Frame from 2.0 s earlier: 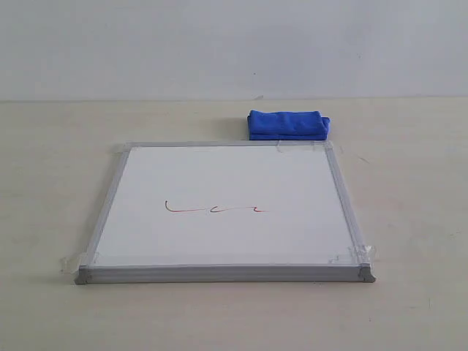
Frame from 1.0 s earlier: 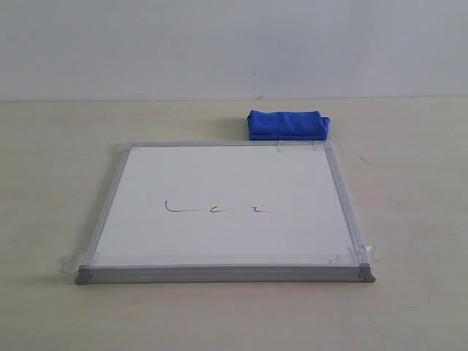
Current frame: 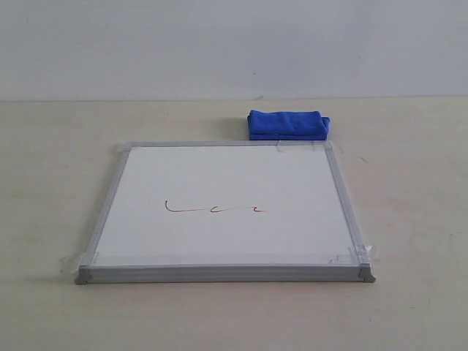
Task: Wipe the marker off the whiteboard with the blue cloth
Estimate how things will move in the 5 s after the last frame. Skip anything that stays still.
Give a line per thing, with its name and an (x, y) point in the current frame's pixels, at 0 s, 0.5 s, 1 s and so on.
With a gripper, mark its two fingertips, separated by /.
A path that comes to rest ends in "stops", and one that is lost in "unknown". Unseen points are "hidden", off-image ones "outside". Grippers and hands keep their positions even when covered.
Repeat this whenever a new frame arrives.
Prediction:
blue cloth: (288, 125) (288, 125) (288, 125) (288, 125) (288, 125) (288, 125) (289, 125) (290, 125) (290, 106) (289, 83) (292, 94)
robot's right gripper: outside outside (363, 20)/(363, 19) (298, 65)/(298, 65) (280, 109)/(290, 96) (266, 131)/(289, 106) (266, 136)/(291, 111) (272, 138)/(293, 118) (279, 136)/(283, 132) (276, 87)/(281, 84) (277, 97)/(282, 94)

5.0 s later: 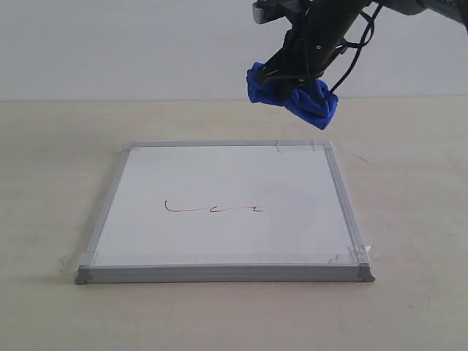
blue cloth: (292, 94) (291, 137) (287, 184) (273, 203) (229, 226) (294, 175) (248, 189) (218, 196) (211, 202) (242, 180) (243, 180)
robot's right gripper: (277, 97)/(282, 94) (274, 139)/(280, 136) (270, 184)/(275, 180) (258, 210)/(263, 207) (213, 238)/(218, 233) (277, 180)/(283, 178) (203, 237)/(208, 232) (216, 185)/(221, 183) (166, 236)/(171, 232) (250, 178)/(255, 175) (168, 233)/(173, 229)

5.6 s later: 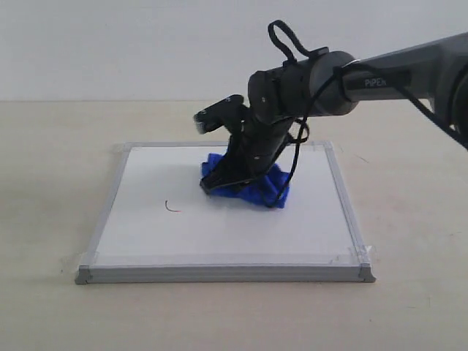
blue cloth: (245, 181) (171, 207) (201, 174) (208, 171) (179, 188) (151, 205) (162, 186) (173, 167) (226, 162) (318, 170) (390, 179)
robot's right gripper: (227, 191)/(232, 188) (163, 203)/(168, 200) (170, 202)/(175, 198) (192, 181)/(196, 178) (212, 174)/(216, 171) (142, 216)/(145, 211) (182, 189)/(185, 185) (142, 199)/(147, 195) (209, 165)/(214, 162) (342, 142)/(349, 141) (370, 159)/(377, 161)

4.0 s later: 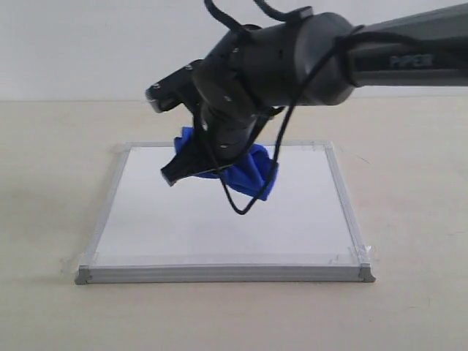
blue cloth: (226, 162) (318, 170) (390, 179) (378, 191) (376, 192) (376, 196) (377, 195) (375, 191) stops
robot's right gripper: (209, 165)/(214, 162) (342, 142)/(349, 141) (370, 159)/(377, 161) (353, 174)/(359, 176) (360, 177)/(366, 179) (359, 184)/(365, 186) (332, 174)/(386, 190) (337, 134)/(386, 135) (391, 165)/(391, 165) (382, 208)/(382, 208) (361, 188)/(361, 188)

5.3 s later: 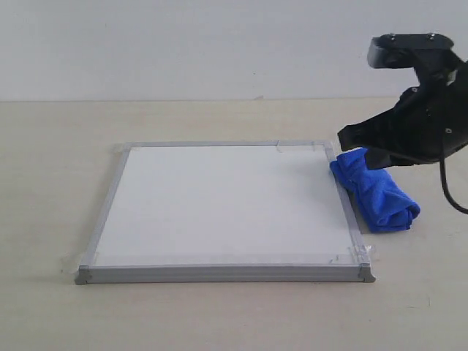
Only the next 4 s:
robot's right gripper: (368, 160)/(368, 160) (396, 198)/(396, 198) (400, 205)/(400, 205) (410, 156)/(410, 156) outside outside outside outside outside

